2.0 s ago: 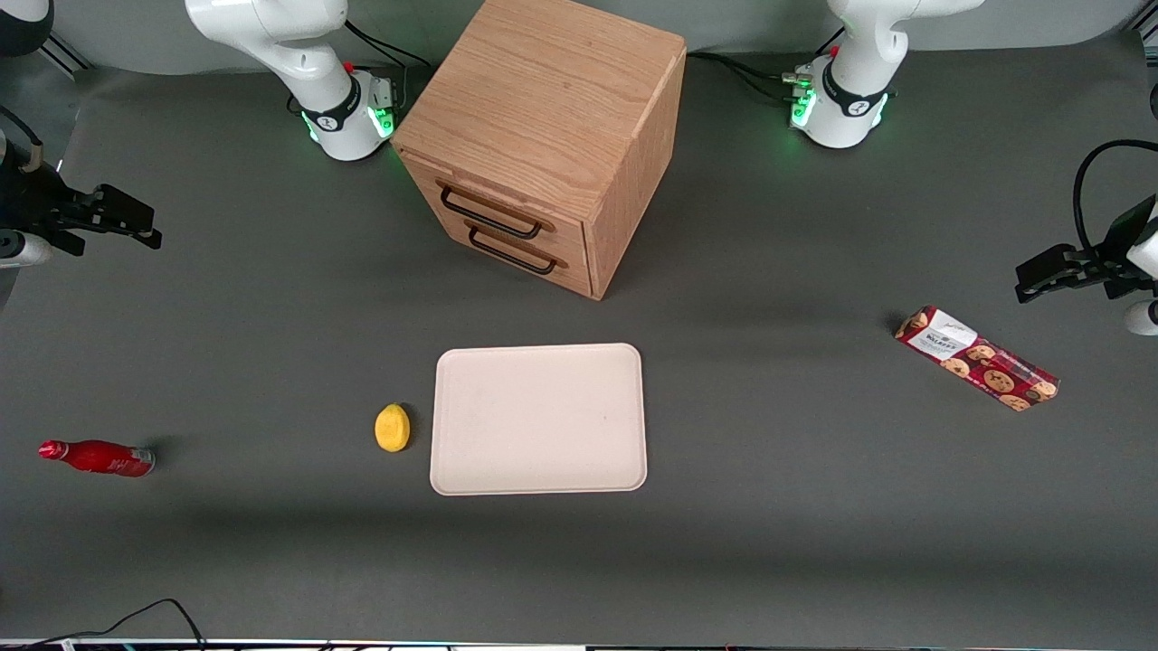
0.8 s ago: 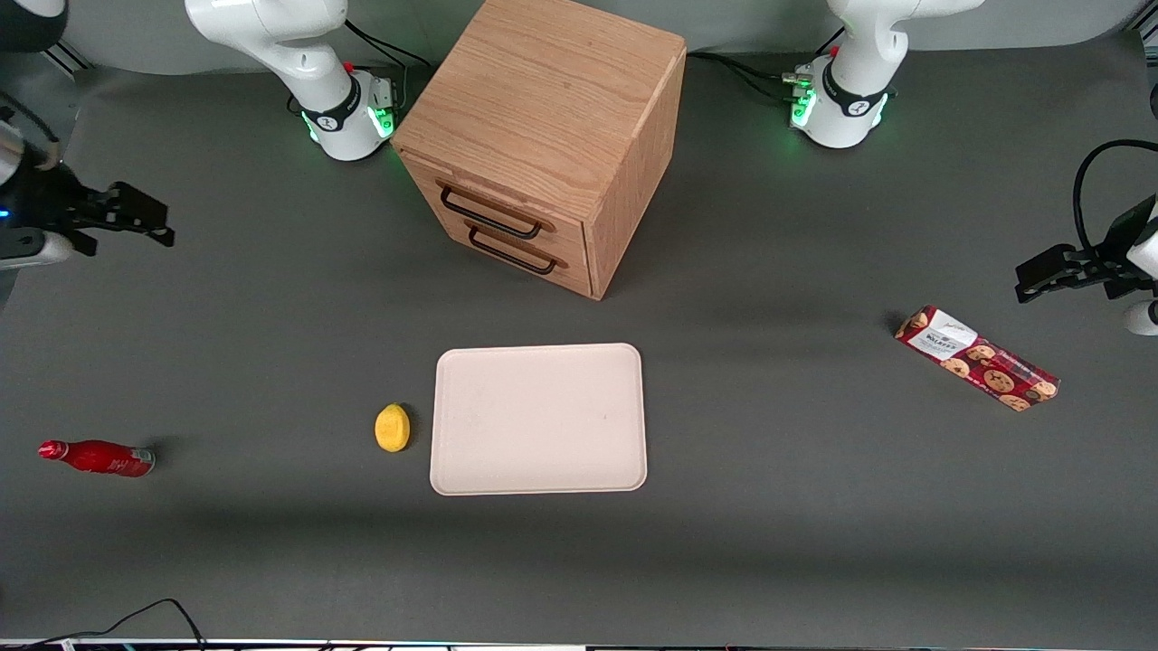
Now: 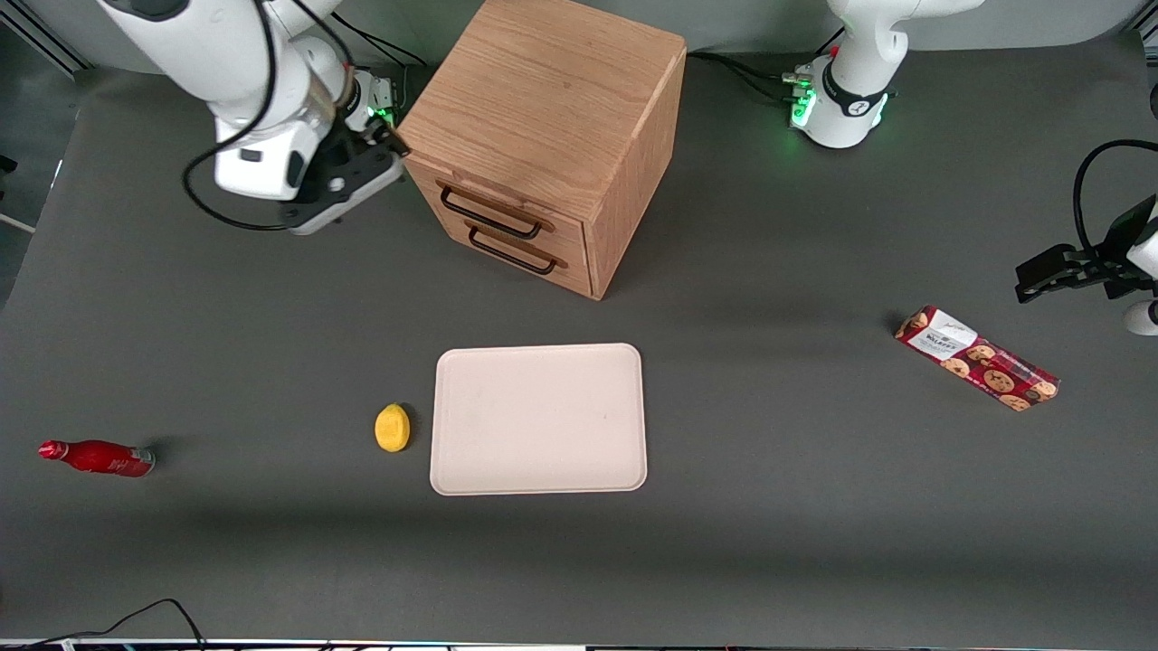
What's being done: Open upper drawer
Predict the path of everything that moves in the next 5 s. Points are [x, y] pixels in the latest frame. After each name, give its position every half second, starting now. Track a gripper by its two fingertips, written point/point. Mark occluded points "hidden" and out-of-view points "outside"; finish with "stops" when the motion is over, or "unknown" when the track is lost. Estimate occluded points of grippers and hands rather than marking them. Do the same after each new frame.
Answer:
wooden upper drawer with black handle: [530, 143] [530, 143] [530, 143] [530, 143] [530, 143] [530, 143] [530, 143] [530, 143] [529, 145] [523, 155] [514, 171]
gripper: [340, 216]/[398, 178] [396, 219]/[450, 176] [424, 225]/[469, 178] [431, 251]/[472, 207] [446, 254]/[484, 212] [457, 247]/[493, 206] [462, 248]/[497, 207] [462, 253]/[496, 212] [464, 258]/[498, 218] [460, 269]/[493, 229] [449, 290]/[482, 249]

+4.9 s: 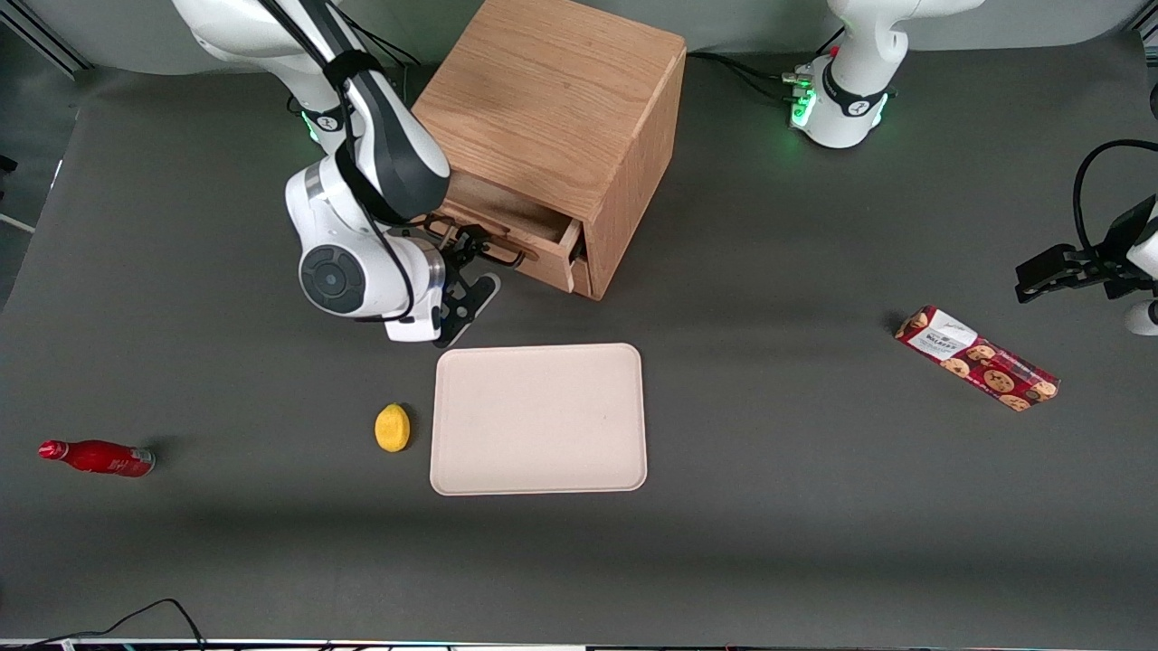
wooden upper drawer with black handle: [516, 168] [505, 187] [497, 201] [487, 218] [477, 236] [466, 254] [458, 269] stops
gripper: [450, 286]/[483, 246] [440, 309]/[472, 268] [432, 325]/[464, 284] [415, 345]/[447, 303] [399, 366]/[430, 324] [387, 381]/[419, 339] [371, 398]/[402, 355] [365, 404]/[397, 360] [320, 384]/[357, 328] [224, 298]/[283, 261] [126, 260]/[191, 243]

